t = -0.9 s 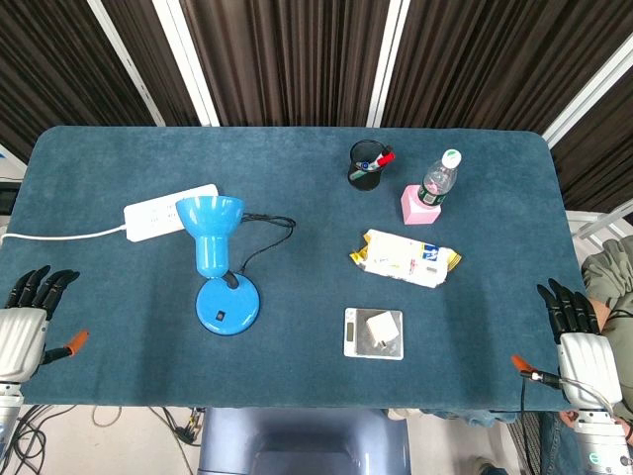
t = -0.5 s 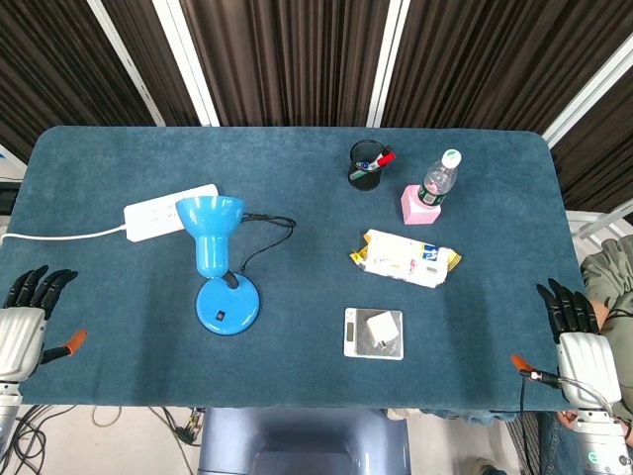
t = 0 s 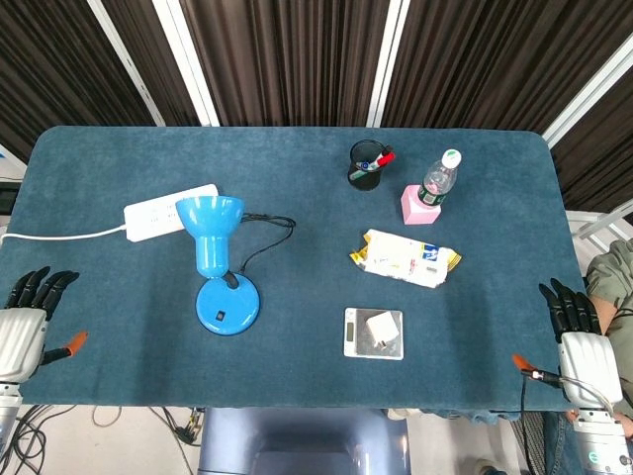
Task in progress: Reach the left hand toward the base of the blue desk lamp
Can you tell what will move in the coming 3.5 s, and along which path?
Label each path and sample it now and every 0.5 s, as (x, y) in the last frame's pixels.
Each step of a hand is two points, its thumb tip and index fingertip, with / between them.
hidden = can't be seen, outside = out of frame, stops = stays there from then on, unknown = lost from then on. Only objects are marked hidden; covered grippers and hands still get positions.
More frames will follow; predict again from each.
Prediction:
left robot hand: (84, 333)/(77, 275) (123, 337)/(133, 291) (163, 345)/(182, 305) (191, 351)/(214, 313) (199, 349)/(220, 314) (200, 350)/(220, 315) (198, 345)/(220, 308) (154, 338)/(166, 287)

